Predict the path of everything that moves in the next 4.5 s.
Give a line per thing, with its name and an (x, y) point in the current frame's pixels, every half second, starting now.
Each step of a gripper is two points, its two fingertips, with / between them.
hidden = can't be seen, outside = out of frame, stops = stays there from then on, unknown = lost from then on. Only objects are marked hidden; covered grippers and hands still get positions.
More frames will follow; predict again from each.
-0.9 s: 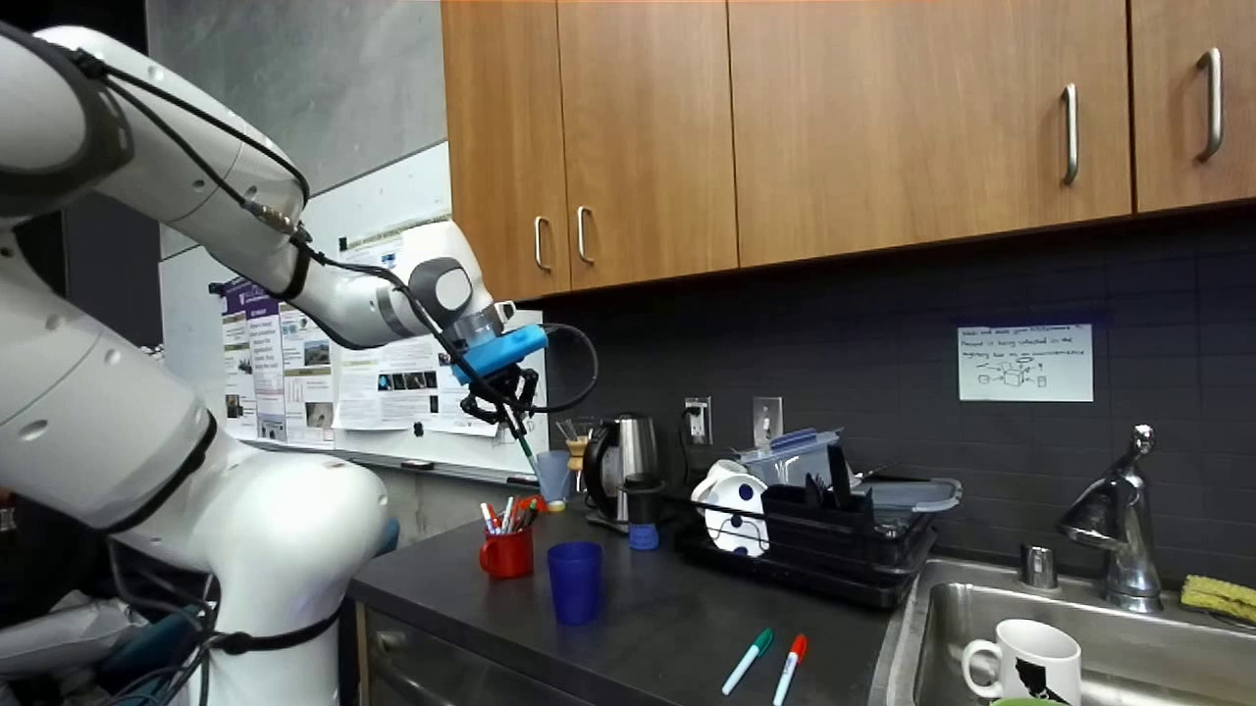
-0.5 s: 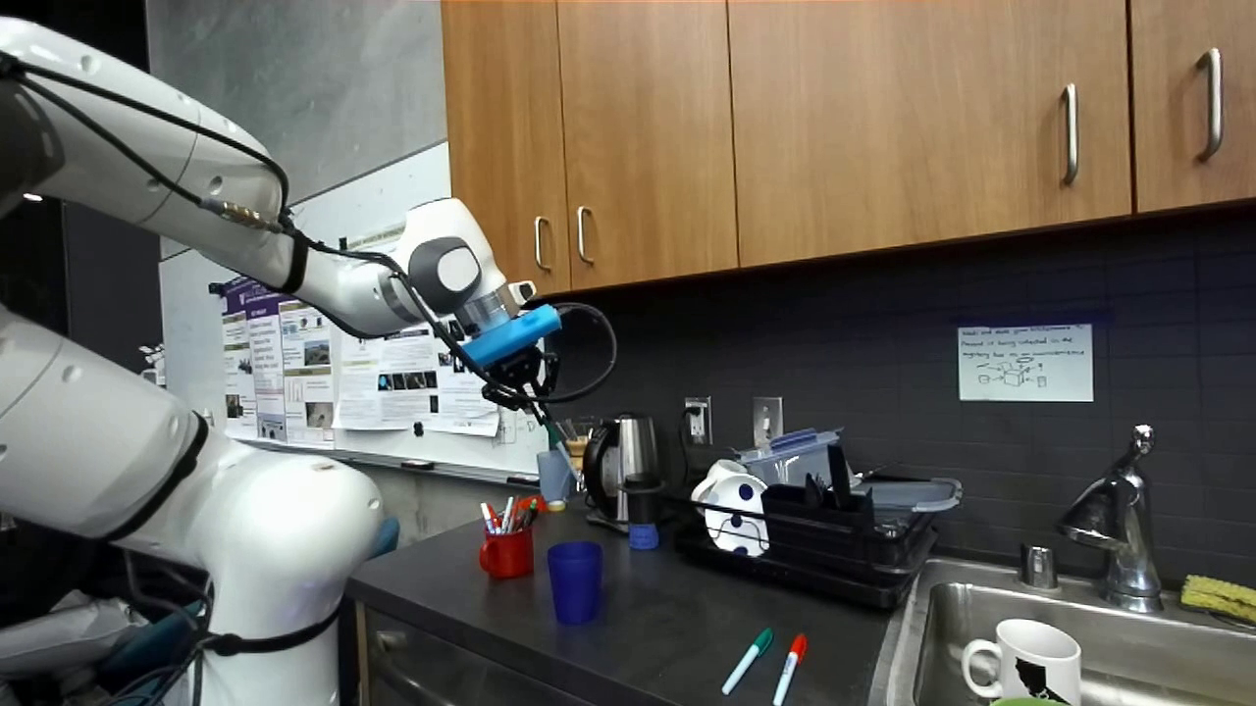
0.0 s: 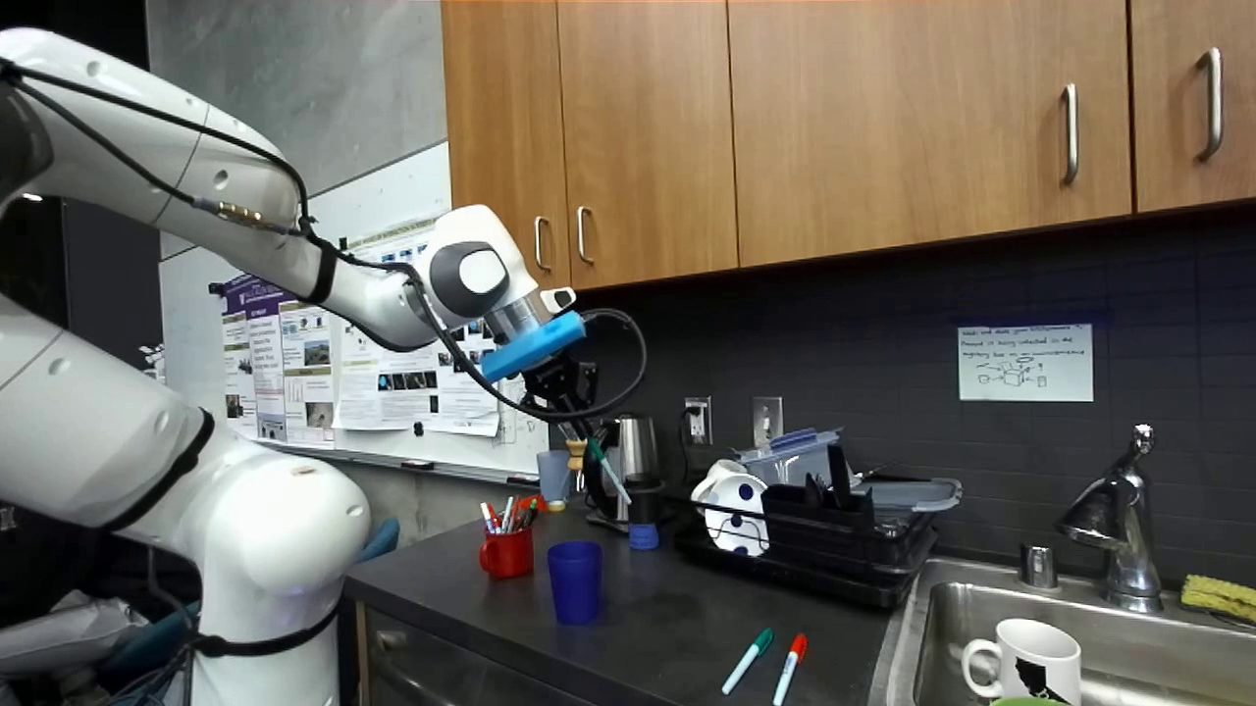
green-capped marker: (610, 473) (638, 508) (665, 544) (693, 580) (699, 583) (710, 605) (710, 641) stops
gripper: (591, 436)/(586, 438) (621, 469)/(616, 471) (664, 507)/(658, 508) (688, 548)/(682, 549) (700, 581)/(693, 581) (720, 628)/(713, 627) (714, 668)/(706, 667) (735, 655)/(702, 651) (744, 602)/(677, 601) (690, 562)/(624, 562)

